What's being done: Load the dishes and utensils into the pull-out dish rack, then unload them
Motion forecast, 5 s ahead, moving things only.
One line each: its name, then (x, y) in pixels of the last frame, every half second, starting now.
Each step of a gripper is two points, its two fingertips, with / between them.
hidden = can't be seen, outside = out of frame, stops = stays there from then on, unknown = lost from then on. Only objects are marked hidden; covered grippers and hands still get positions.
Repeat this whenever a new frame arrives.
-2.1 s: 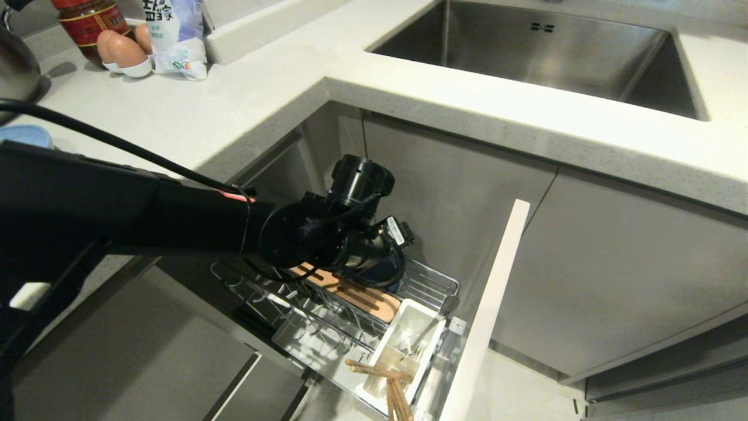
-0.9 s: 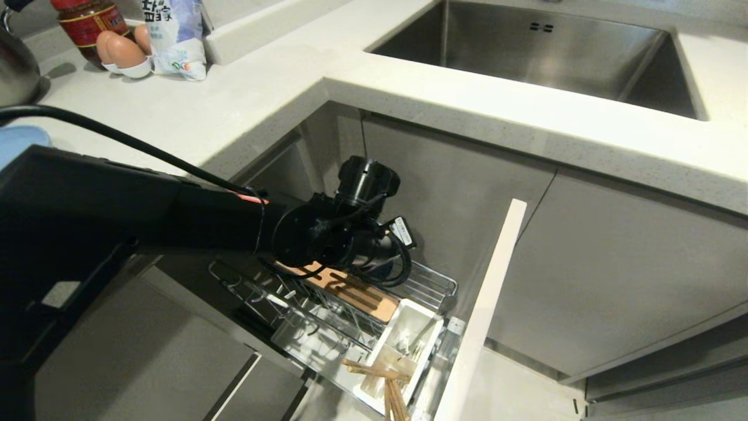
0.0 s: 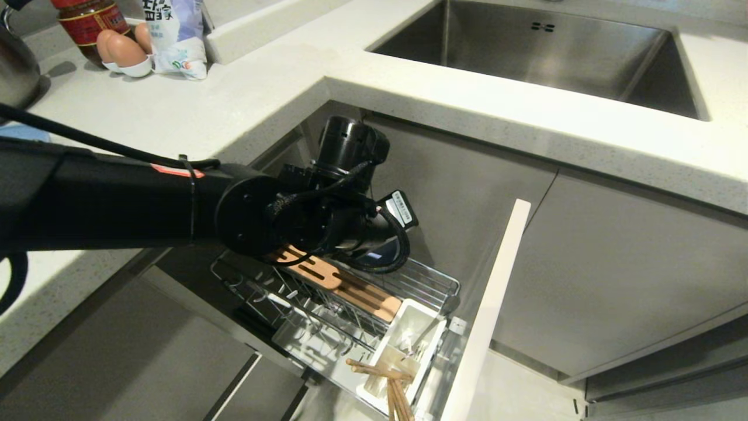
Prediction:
blue bowl: (369, 243) (341, 199) (179, 87) (40, 29) hidden hidden hidden hidden hidden hidden hidden
robot's left gripper: (400, 231)/(402, 230) (386, 185)/(387, 184) (247, 36)/(248, 34) outside outside outside outside outside outside outside outside

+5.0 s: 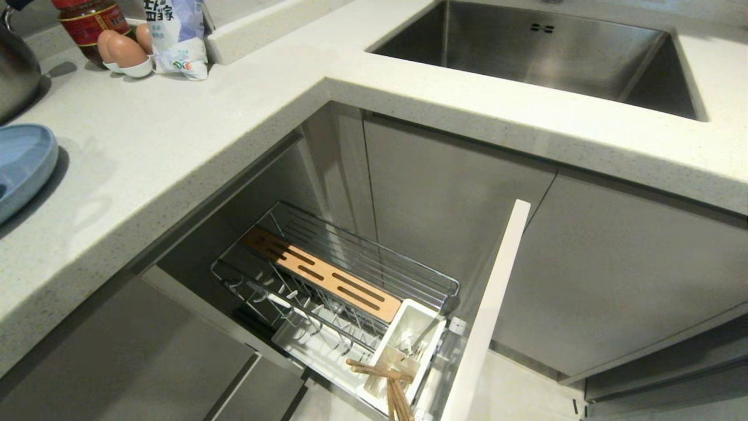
robot's left gripper: outside outside (156, 76)/(157, 75) (302, 259)/(304, 259) (329, 334)/(334, 335) (324, 342)/(370, 343) (309, 371)/(369, 378) (323, 380)/(385, 386) (325, 385)/(390, 389) (330, 388)/(394, 392) (359, 391)/(370, 392)

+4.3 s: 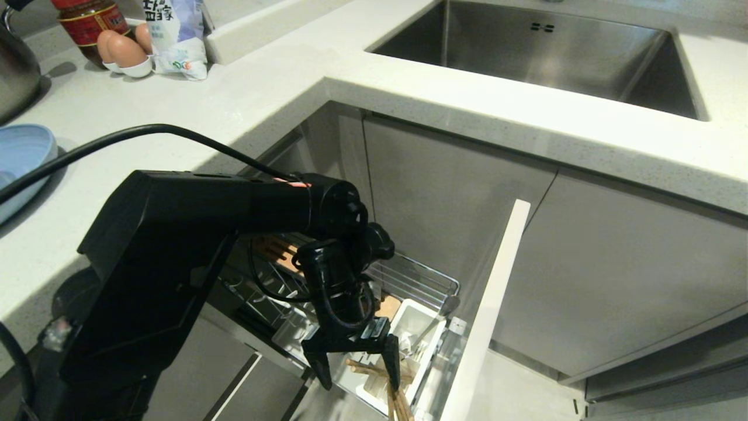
wooden chopstick: (379, 370) (380, 370) (381, 370) (379, 370) (366, 372) (349, 365) (330, 340) (320, 323) hidden hidden hidden
robot's left gripper: (329, 388)/(395, 391) (342, 390)/(381, 392) (375, 392)/(380, 391) (367, 395)/(372, 395) (346, 401)/(352, 402) (331, 400)/(337, 402) (297, 380)/(304, 382) (264, 329)/(270, 331) (202, 184)/(208, 181) outside outside

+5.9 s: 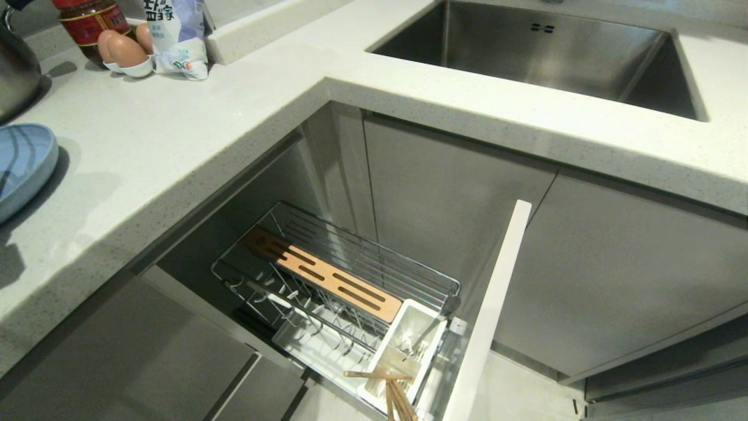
robot's left gripper: outside outside outside outside/(15, 176) outside/(2, 145) outside (135, 63)/(136, 61) (301, 262)/(303, 262) (312, 349)/(357, 353) (310, 388)/(371, 399) (314, 401)/(379, 413)

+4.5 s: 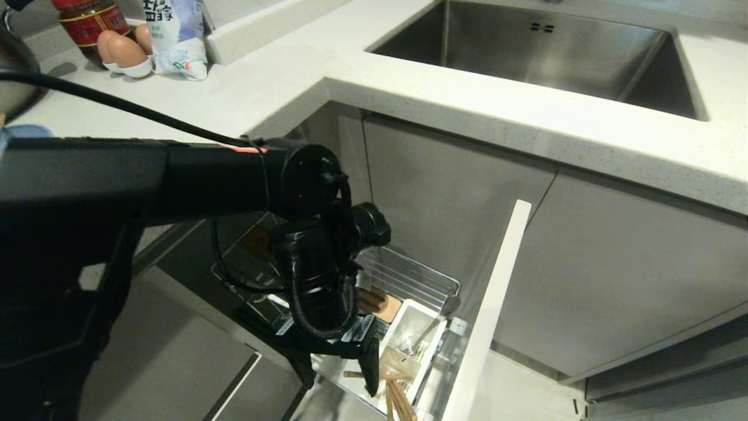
wooden chopstick: (378, 375) (378, 375) (378, 375) (377, 375) (370, 368) (352, 351) (275, 289) (145, 166) (32, 16) (4, 25) hidden
robot's left gripper: (311, 386)/(371, 396) (313, 401)/(378, 413) (324, 404)/(371, 413) (368, 403)/(374, 403) (346, 410)/(352, 411) (318, 394)/(325, 396) (218, 360)/(224, 363) (112, 237)/(115, 237) (31, 72)/(38, 67) outside outside

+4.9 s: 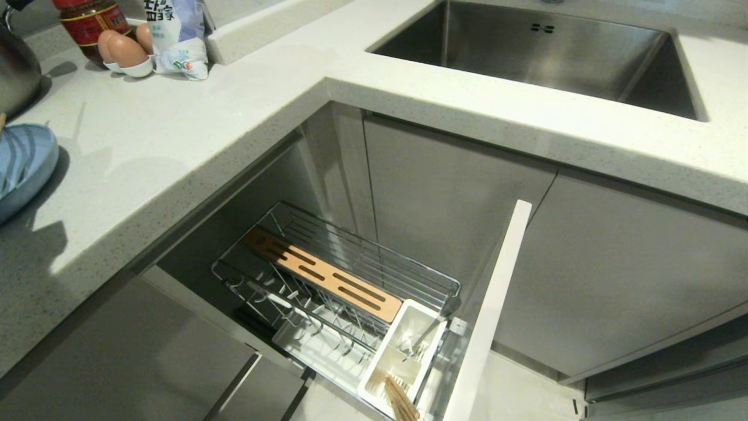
wooden chopstick: hidden hidden (23, 133) (20, 136) (21, 153) (57, 168) (113, 157) (133, 149) (133, 149) hidden hidden
robot's left gripper: outside (3, 193)/(13, 190) (7, 207)/(16, 203) (7, 212)/(17, 208) outside/(57, 181) (10, 186)/(98, 144) outside/(39, 107) outside (306, 181)/(307, 181) (343, 294)/(371, 306) (356, 319)/(401, 356)

